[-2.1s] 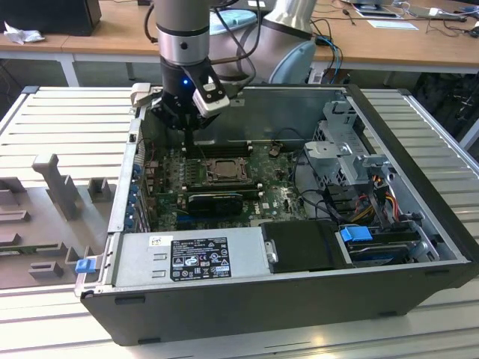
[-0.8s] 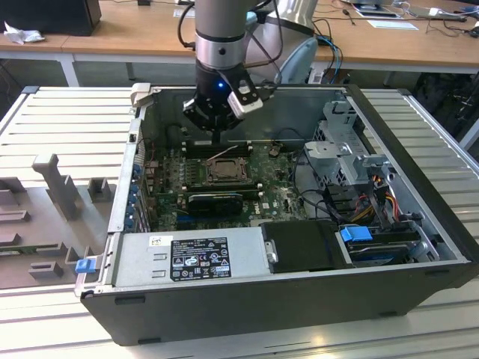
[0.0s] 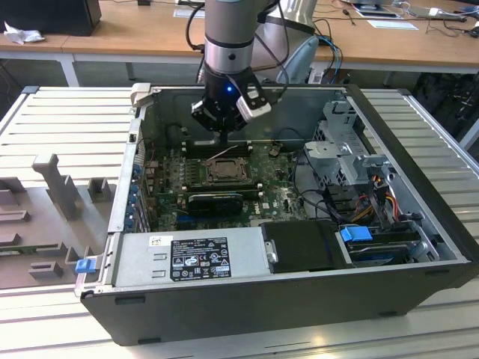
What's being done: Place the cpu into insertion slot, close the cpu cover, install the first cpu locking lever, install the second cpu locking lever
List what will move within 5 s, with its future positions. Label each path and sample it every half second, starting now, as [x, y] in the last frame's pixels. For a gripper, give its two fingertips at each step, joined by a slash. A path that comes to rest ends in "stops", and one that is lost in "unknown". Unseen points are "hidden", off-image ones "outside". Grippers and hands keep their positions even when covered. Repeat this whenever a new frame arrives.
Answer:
gripper: [223, 144]/[223, 144] [223, 146]/[222, 146] [225, 147]/[225, 147] [226, 147]/[226, 147] [229, 148]/[229, 148] [232, 151]/[232, 151] [232, 155]/[232, 155] stops

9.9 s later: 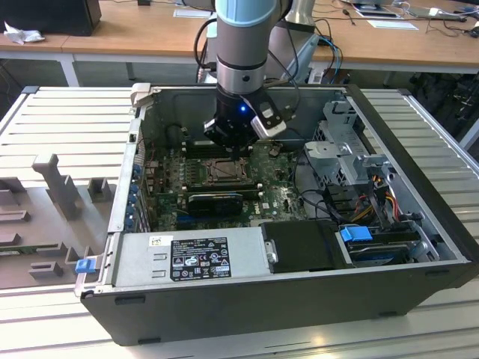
gripper: [235, 159]/[234, 159] [235, 155]/[235, 155] [235, 155]/[235, 155] [236, 160]/[236, 160] [236, 169]/[235, 169] [236, 174]/[235, 174] [231, 175]/[231, 175] [220, 177]/[220, 177] [219, 180]/[218, 180] [210, 181]/[210, 181] [208, 181]/[208, 181]

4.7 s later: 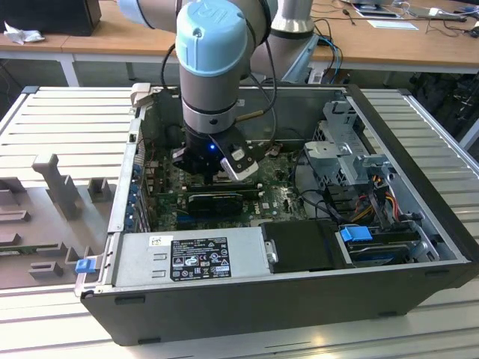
gripper: [209, 181]/[208, 181] [207, 180]/[207, 180] [206, 179]/[205, 179] [206, 168]/[206, 168] [212, 167]/[211, 167] [221, 164]/[221, 164] [223, 169]/[223, 169] [217, 172]/[217, 172] [215, 176]/[214, 176] [212, 180]/[212, 180] [208, 180]/[208, 180]

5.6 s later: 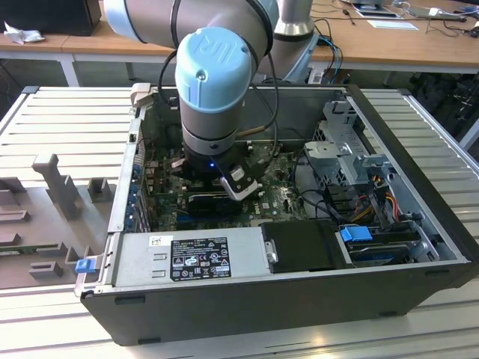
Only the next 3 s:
gripper: [207, 184]/[207, 184] [207, 183]/[206, 183] [207, 182]/[206, 182] [206, 182]/[206, 182] [205, 181]/[205, 181] [205, 176]/[205, 176] [205, 172]/[205, 172]

